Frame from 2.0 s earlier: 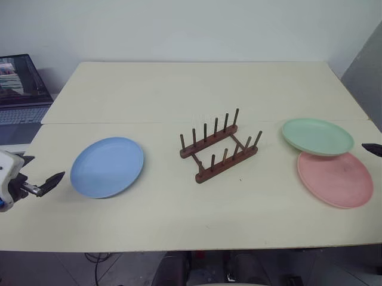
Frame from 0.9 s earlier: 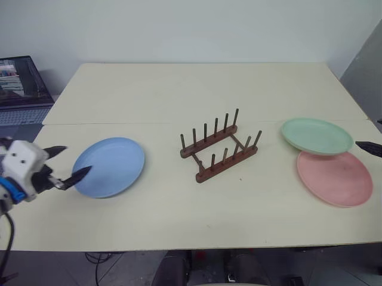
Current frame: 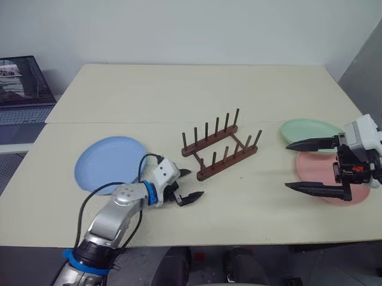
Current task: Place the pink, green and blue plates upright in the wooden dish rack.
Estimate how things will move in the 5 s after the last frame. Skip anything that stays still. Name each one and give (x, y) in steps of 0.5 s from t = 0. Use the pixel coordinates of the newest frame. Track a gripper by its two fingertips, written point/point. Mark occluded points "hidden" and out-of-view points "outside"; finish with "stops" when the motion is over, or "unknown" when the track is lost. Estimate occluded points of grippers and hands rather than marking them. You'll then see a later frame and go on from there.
wooden dish rack: (220, 148) (226, 147) (228, 148) (245, 154) (260, 159) (258, 160) (258, 160) (258, 160) (257, 152) (257, 145) (257, 142)
pink plate: (334, 176) (339, 179) (340, 179) (341, 180) (337, 178) stops
green plate: (316, 136) (322, 139) (323, 139) (324, 139) (321, 138) stops
blue plate: (110, 165) (118, 161) (118, 161) (118, 161) (115, 163) stops
left gripper: (192, 172)/(204, 192) (207, 164)/(218, 182) (211, 170)/(216, 178) (215, 170)/(219, 181) (229, 170)/(230, 181) (228, 167)/(229, 185) (227, 176)/(228, 186) (227, 186)/(228, 188) (230, 173)/(231, 175) (233, 162)/(235, 164) (233, 160)/(235, 162)
right gripper: (284, 184)/(285, 148) (281, 186)/(282, 150) (281, 188)/(285, 154) (294, 198)/(301, 164) (303, 217)/(311, 183) (302, 214)/(310, 180) (297, 202)/(302, 184) (292, 190)/(294, 188) (283, 179)/(284, 177) (278, 169)/(279, 167) (279, 163)/(280, 161)

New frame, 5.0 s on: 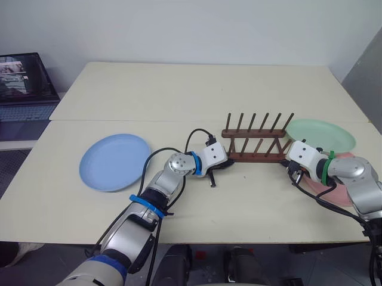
pink plate: (337, 178) (335, 176) (338, 178) (337, 177) (343, 179) (355, 181) (334, 171) (311, 123) (308, 97) (305, 100) (303, 102)
green plate: (321, 137) (319, 136) (322, 138) (320, 137) (323, 138) (328, 140) (325, 143) stops
left gripper: (233, 160)/(235, 162) (210, 159)/(213, 170) (210, 150)/(211, 185) (238, 152)/(234, 192) (244, 151)/(239, 192) (244, 149)/(239, 190) (239, 140)/(236, 181) (231, 131)/(232, 169) (230, 127)/(233, 165) (232, 123)/(236, 163) (235, 120)/(239, 161)
right gripper: (279, 163)/(280, 161) (284, 173)/(287, 161) (303, 198)/(317, 170) (304, 191)/(319, 179) (316, 193)/(328, 186) (337, 195)/(342, 191) (333, 193)/(342, 186) (312, 144)/(326, 137) (308, 111)/(323, 106) (307, 105)/(319, 102) (307, 99)/(315, 99)

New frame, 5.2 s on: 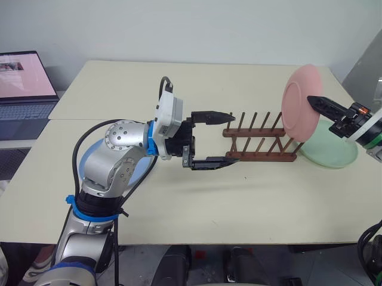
pink plate: (301, 103) (302, 110) (299, 117) stops
green plate: (325, 144) (324, 143) (321, 142) (320, 141) (321, 141) (350, 135) (322, 69) (287, 42) (271, 86) (269, 108) (268, 116)
left gripper: (236, 119)/(240, 160) (246, 118)/(250, 160) (259, 117)/(262, 160) (273, 119)/(275, 163) (275, 121)/(277, 165) (258, 117)/(262, 160) (230, 111)/(236, 149) (213, 109)/(221, 144) (215, 113)/(222, 148) (215, 114)/(222, 150) (202, 118)/(210, 149)
right gripper: (307, 97)/(314, 97) (313, 124)/(323, 116) (319, 160)/(333, 141) (310, 169)/(323, 150) (308, 161)/(314, 153) (333, 154)/(337, 150) (311, 88)/(323, 83) (283, 57)/(299, 53) (271, 91)/(283, 91) (270, 104)/(282, 103) (269, 107)/(285, 97)

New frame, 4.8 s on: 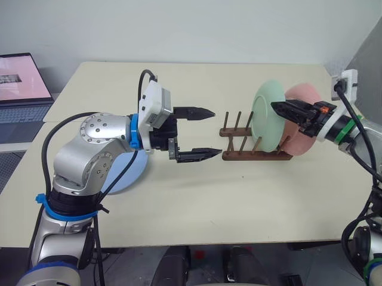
blue plate: (112, 164) (112, 164) (112, 164) (114, 163) (115, 162) (130, 155) (164, 100) (190, 88) (190, 87) (195, 78) (190, 27)
left gripper: (215, 114)/(222, 150) (160, 127)/(175, 147) (91, 143)/(117, 143) (67, 178)/(91, 166) (95, 172)/(101, 164) (101, 164)/(103, 161) (130, 105)/(133, 102) (155, 91)/(158, 88) (156, 90)/(159, 87) (131, 71)/(151, 80) (151, 103)/(168, 125)
right gripper: (270, 104)/(284, 101) (258, 121)/(269, 103) (239, 145)/(241, 112) (229, 164)/(224, 124) (229, 163)/(223, 123) (229, 162)/(224, 123) (213, 162)/(210, 124) (200, 139)/(198, 108) (199, 124)/(198, 116) (202, 110)/(201, 106) (191, 57)/(206, 49)

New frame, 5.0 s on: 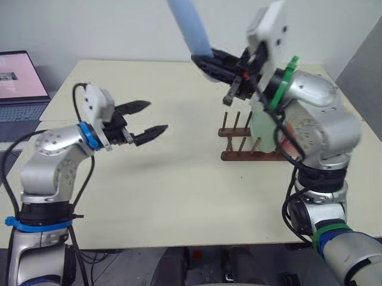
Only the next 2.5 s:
blue plate: (190, 27) (240, 79) (236, 96) (236, 109) (235, 119) (235, 119)
left gripper: (151, 103)/(168, 125) (191, 117)/(201, 148) (196, 117)/(205, 148) (195, 117)/(204, 148) (193, 117)/(203, 147) (134, 139)/(144, 166)
right gripper: (191, 57)/(206, 49) (236, 89)/(249, 88) (233, 103)/(245, 102) (240, 99)/(258, 90) (247, 92)/(272, 72) (316, 148)/(326, 117)

